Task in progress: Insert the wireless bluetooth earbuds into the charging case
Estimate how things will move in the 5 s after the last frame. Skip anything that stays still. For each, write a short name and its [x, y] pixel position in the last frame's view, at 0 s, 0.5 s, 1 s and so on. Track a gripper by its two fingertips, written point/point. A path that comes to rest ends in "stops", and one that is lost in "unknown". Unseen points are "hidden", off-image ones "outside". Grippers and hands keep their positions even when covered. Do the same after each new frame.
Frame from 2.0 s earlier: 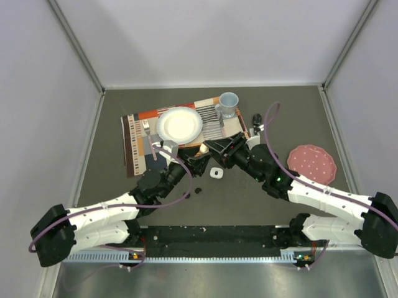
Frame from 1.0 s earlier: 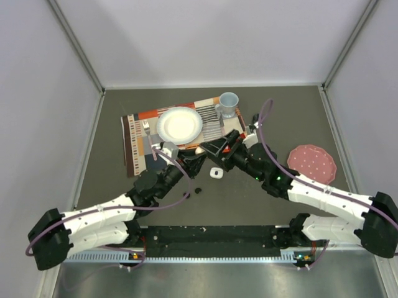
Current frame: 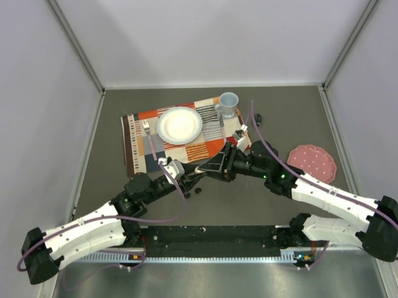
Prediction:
robot's left gripper: [203, 167]/[206, 172] [203, 166]/[206, 172] [203, 167]/[207, 172] [202, 165]/[205, 170] [199, 161]/[205, 170] [198, 161]/[205, 172] [195, 162]/[202, 173] [197, 163]/[203, 173] stops

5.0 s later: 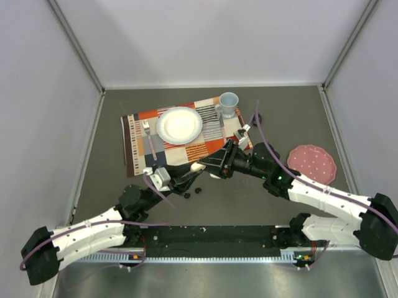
beige charging case: [198, 167] [196, 166] [194, 166] [189, 169] [187, 168] [190, 172] [191, 173] [191, 176] [187, 174] [182, 172] [181, 173]
robot's left gripper: [198, 164]/[201, 169] [197, 163]/[201, 168] [195, 162]/[198, 167] [192, 169]/[195, 174] [189, 167]/[191, 172] [193, 172]/[195, 177] [194, 172]/[196, 177] [195, 177]/[196, 183] [190, 175]/[192, 180] [184, 173]/[187, 179] [184, 174]/[186, 180]
robot's right gripper: [199, 162]/[201, 166] [197, 161]/[199, 166] [199, 159]/[206, 169] [200, 158]/[213, 151] [202, 166]/[217, 156] [197, 175]/[212, 164] [196, 175]/[212, 164] [195, 167]/[211, 157] [210, 150]/[228, 142] [256, 159]/[274, 159] [267, 171]/[285, 172]

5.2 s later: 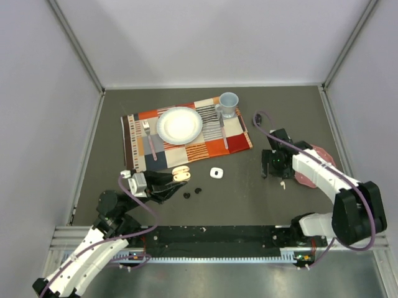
robot's right gripper: [266, 177]/[282, 177] [275, 179]/[290, 183] [274, 179]/[288, 184] [272, 179]/[285, 185] [267, 179]/[280, 185] [273, 178]/[284, 185] [277, 178]/[282, 186] [278, 181]/[281, 186] stops

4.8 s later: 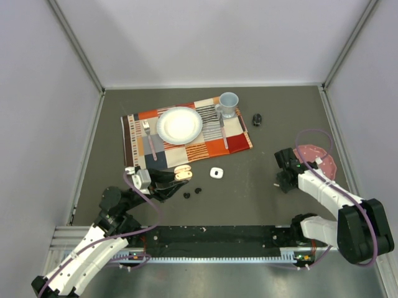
beige earbud: [277, 185] [277, 180] hidden hidden [216, 147] [205, 154] hidden hidden hidden hidden hidden
robot's right gripper: [280, 182]/[282, 186] [281, 182]/[283, 184] [270, 153]/[273, 154] [245, 144]/[248, 143] [226, 144]/[228, 142] [199, 157]/[202, 155] [190, 164]/[192, 161] [190, 164]/[192, 162] stops

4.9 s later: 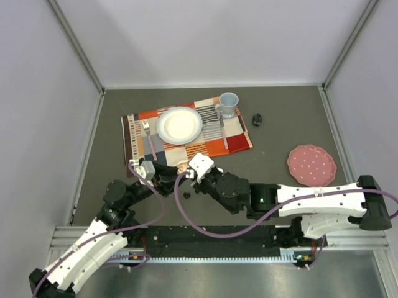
beige charging case: [185, 167] [184, 166] [179, 164] [166, 158] [144, 154] [135, 147] [127, 141] [120, 142] [113, 144] [108, 145] [107, 147]
beige earbud: hidden hidden [183, 166] [170, 159] [149, 153] [139, 147] [130, 141] [124, 141] [118, 143] [113, 144] [112, 145]
robot's left gripper: [187, 169]/[190, 173] [186, 169]/[189, 174] [183, 165]/[186, 170] [166, 158]/[170, 162] [147, 155]/[152, 157] [141, 150]/[146, 151] [131, 144]/[136, 144] [125, 144]/[130, 144] [114, 144]/[120, 143] [111, 148]/[116, 147] [109, 149]/[115, 148]
robot's right gripper: [189, 167]/[191, 165] [185, 170]/[195, 159] [199, 152]/[216, 140] [217, 143]/[232, 140] [200, 164]/[215, 165] [185, 170]/[199, 171] [185, 170]/[199, 171] [167, 170]/[181, 173] [159, 177]/[170, 180] [156, 185]/[166, 187] [154, 188]/[162, 190]

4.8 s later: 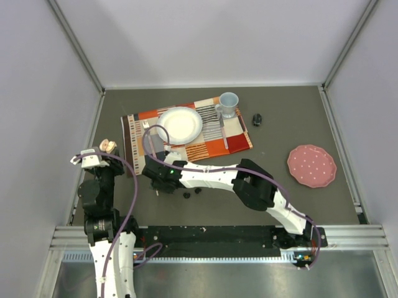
robot's right gripper: [154, 187]/[163, 189] [155, 188]/[162, 190] [155, 188]/[161, 190] [156, 187]/[161, 189] [157, 188]/[160, 189] [164, 184]/[166, 185] [175, 181]/[177, 181] stops

